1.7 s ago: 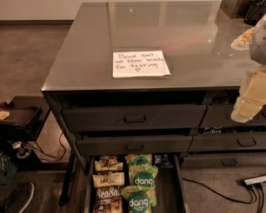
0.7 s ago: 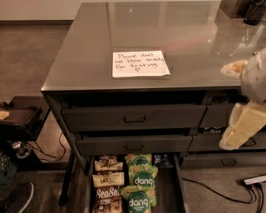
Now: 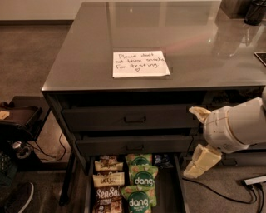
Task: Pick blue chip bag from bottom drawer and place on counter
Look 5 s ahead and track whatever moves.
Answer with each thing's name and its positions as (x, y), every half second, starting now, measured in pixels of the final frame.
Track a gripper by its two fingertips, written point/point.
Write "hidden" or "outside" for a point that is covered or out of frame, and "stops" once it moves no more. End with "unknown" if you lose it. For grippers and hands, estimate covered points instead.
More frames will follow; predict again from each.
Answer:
robot gripper: (190, 109)/(186, 175) (187, 119)/(184, 172) (184, 134)/(181, 172) (181, 151)/(179, 173) (178, 168)/(177, 174) (177, 168)/(177, 173) (177, 167)/(177, 171) (172, 165)/(172, 168) (170, 166)/(170, 169) stops

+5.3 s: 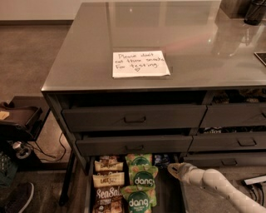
robot gripper: (169, 166)/(169, 169) (168, 166)/(168, 169) (169, 167)/(169, 171) (168, 167)/(168, 171) (168, 167)/(168, 171) (168, 166)/(168, 171) (168, 164)/(168, 172) (168, 163)/(167, 171) (167, 162)/(166, 171) stops

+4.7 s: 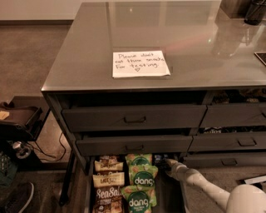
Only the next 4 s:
blue chip bag: (162, 158) (162, 158) (162, 157) (162, 157) (162, 156) (168, 159) (173, 161) stops
green dang chip bag: (143, 180) (143, 180) (143, 180) (143, 180) (143, 180) (146, 182) (149, 184) (150, 184) (153, 183)
robot gripper: (166, 160)/(166, 171) (165, 162)/(165, 168) (164, 163)/(164, 167) (164, 163)/(163, 166) (164, 161)/(164, 165) (170, 163)/(170, 167) (177, 165)/(177, 169) stops

